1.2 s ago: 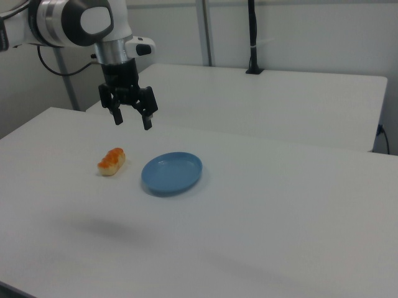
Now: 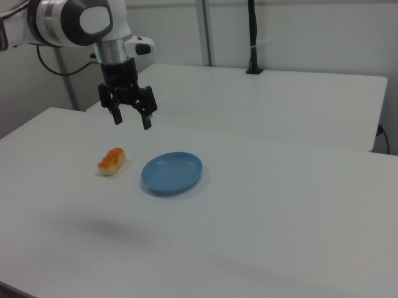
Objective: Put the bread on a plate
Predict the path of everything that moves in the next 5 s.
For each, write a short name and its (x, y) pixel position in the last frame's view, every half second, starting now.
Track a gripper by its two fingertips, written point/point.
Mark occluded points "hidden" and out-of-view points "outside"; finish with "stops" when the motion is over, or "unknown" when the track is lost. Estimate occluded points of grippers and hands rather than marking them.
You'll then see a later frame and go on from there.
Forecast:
orange-topped bread roll: (112, 161) (112, 161) (112, 161) (112, 161) (112, 161) (115, 161) (132, 157) (150, 152) (164, 154) (174, 163) (177, 166)
gripper: (148, 127)/(122, 123) (146, 126)/(119, 121) (144, 124)/(118, 121) (130, 138)/(106, 136) (120, 152)/(99, 149) (122, 165)/(102, 162) (121, 159)/(111, 158) (140, 152)/(129, 152) (183, 153)/(170, 152) (188, 161)/(167, 159) (179, 135)/(158, 131)

